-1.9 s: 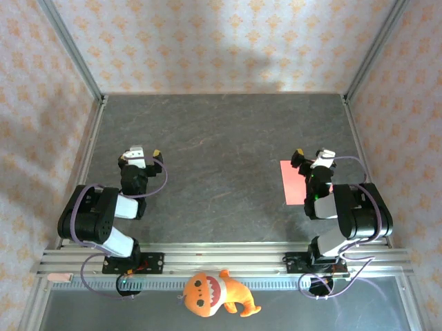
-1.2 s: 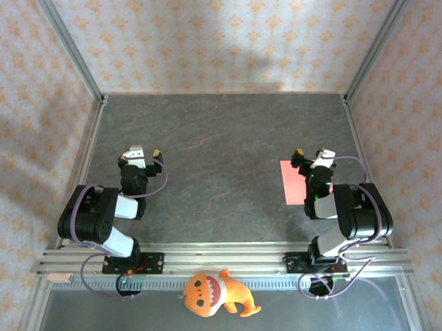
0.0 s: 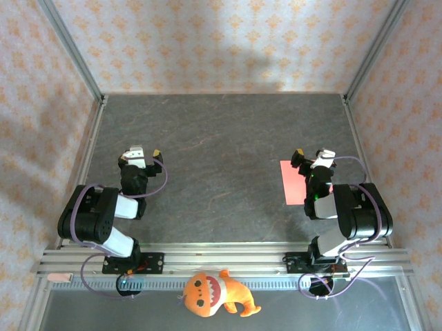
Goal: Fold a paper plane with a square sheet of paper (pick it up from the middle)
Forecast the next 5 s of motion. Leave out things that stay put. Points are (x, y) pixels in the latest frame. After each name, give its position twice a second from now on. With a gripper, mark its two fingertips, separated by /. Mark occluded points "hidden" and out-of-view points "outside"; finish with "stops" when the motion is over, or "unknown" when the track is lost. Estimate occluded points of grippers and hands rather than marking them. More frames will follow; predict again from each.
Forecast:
pink square paper: (307, 182) (307, 182) (307, 182) (307, 182) (307, 182) (296, 177) (276, 176) (261, 179) (258, 181) (251, 179) (243, 179)
robot's left gripper: (130, 153)/(155, 151) (130, 153)/(155, 151) (125, 155)/(150, 152) (123, 147)/(145, 136) (143, 159)/(160, 149) (147, 160)/(162, 151) (152, 162)/(166, 153) (158, 164)/(171, 156) (174, 172)/(188, 166) stops
robot's right gripper: (301, 151)/(324, 157) (301, 151)/(324, 157) (304, 143)/(327, 150) (308, 144)/(326, 158) (312, 160)/(326, 176) (304, 164)/(315, 177) (281, 162)/(287, 176) (266, 159)/(275, 171) (268, 168)/(279, 175) (266, 168)/(273, 177) (250, 165)/(257, 173)

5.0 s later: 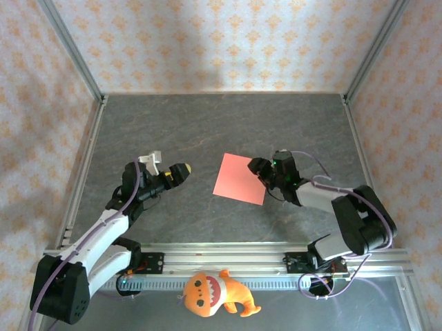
pink square paper: (243, 179) (241, 178) (229, 179) (219, 180) stops
robot's left gripper: (175, 174)/(189, 168) (180, 178)/(194, 172) (186, 176)/(200, 171) (191, 174)/(207, 169) (197, 172)/(215, 168) (212, 175)/(232, 173) (216, 176)/(237, 177) (210, 176)/(233, 177) stops
robot's right gripper: (250, 165)/(257, 173) (246, 173)/(253, 179) (229, 172)/(237, 178) (223, 173)/(232, 178) (248, 165)/(259, 171) (258, 162)/(271, 170) (269, 167)/(283, 178) (265, 169)/(279, 180) (264, 169)/(278, 180) stops

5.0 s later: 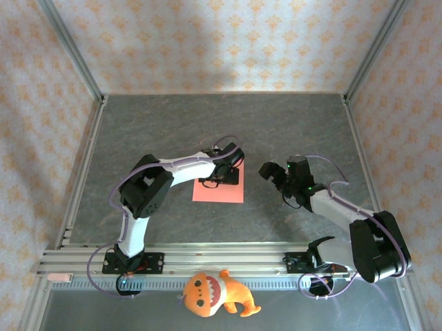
pink square paper: (219, 180) (219, 180) (220, 180) (220, 179) (230, 178) (236, 177) (235, 180) (233, 183) (230, 185) (228, 188) (226, 188)
robot's left gripper: (207, 177)/(230, 179) (208, 178)/(230, 179) (208, 177)/(230, 179) (213, 177)/(226, 177) (223, 168)/(230, 167) (232, 179)/(238, 177) (231, 180)/(237, 177) (229, 182)/(235, 180) (226, 183)/(232, 181) (222, 190)/(228, 187) (214, 187)/(226, 184)
robot's right gripper: (262, 171)/(278, 183) (263, 170)/(278, 182) (264, 169)/(280, 181) (266, 168)/(281, 180) (271, 165)/(284, 179) (274, 168)/(287, 182) (270, 168)/(280, 180) (267, 170)/(275, 180) (262, 173)/(270, 182) (253, 178)/(260, 186) (250, 179)/(258, 186)

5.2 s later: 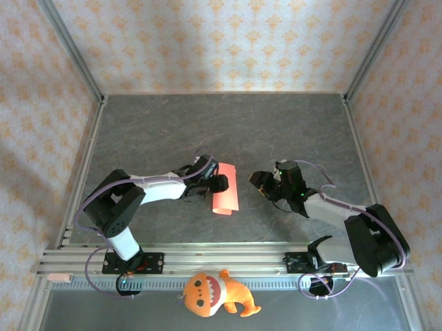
robot's right gripper: (250, 180)/(257, 186) (243, 181)/(248, 186) (238, 180)/(242, 184) (237, 179)/(240, 182) (239, 181)/(242, 184) (245, 179)/(248, 182) stops

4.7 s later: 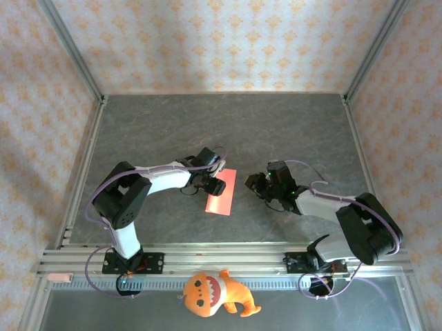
robot's right gripper: (246, 183)/(249, 185) (244, 182)/(247, 185) (244, 182)/(247, 185) (244, 182)/(247, 185) (243, 183)/(247, 186) (240, 184)/(243, 186) (242, 184)/(244, 186) (234, 186)/(234, 186) (227, 185)/(227, 185) (229, 186)/(229, 186) (242, 181)/(242, 181)

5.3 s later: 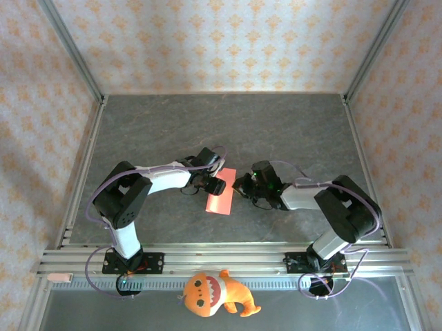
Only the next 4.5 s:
pink square paper: (221, 191) (221, 191) (221, 191) (221, 191) (221, 190) (226, 187) (234, 182) stops
robot's left gripper: (207, 183)/(220, 189) (207, 183)/(220, 189) (207, 183)/(220, 189) (207, 183)/(220, 189) (208, 183)/(220, 189) (212, 178)/(226, 182) (224, 172)/(227, 171) (233, 178)/(233, 178) (232, 183)/(232, 183) (230, 186)/(230, 186)
robot's right gripper: (233, 186)/(233, 186) (229, 190)/(229, 190) (228, 192)/(228, 192) (227, 192)/(227, 193) (227, 194)/(228, 194) (231, 191)/(232, 191) (241, 186)/(241, 187) stops

